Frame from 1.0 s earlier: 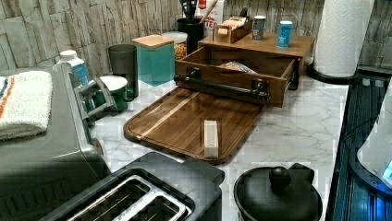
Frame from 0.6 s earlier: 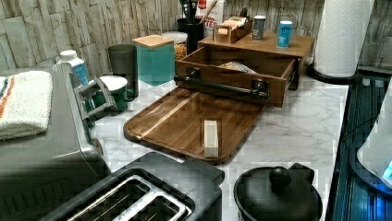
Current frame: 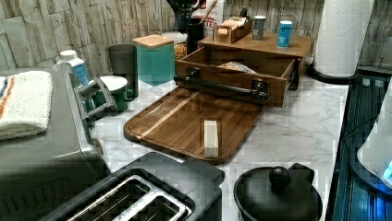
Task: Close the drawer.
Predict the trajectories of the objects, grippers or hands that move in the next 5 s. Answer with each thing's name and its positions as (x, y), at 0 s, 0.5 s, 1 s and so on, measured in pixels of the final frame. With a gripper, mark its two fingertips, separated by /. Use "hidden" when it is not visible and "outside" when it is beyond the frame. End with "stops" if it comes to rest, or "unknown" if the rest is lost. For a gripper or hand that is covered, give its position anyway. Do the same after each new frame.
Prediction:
wooden drawer with black handle: (236, 74) (236, 74) (236, 74) (236, 74) (236, 74) (236, 74) (239, 72) (244, 68) (248, 65) (251, 62) (254, 60)
black robot gripper: (183, 34)/(184, 31) (186, 61)/(189, 57) (189, 79)/(193, 75) (194, 89)/(198, 85) (199, 93)/(202, 90) (204, 98)/(207, 94) (210, 98)/(212, 94) (217, 91)/(219, 87) (221, 85)/(222, 82) (224, 80)/(225, 76) (226, 76)/(227, 73)

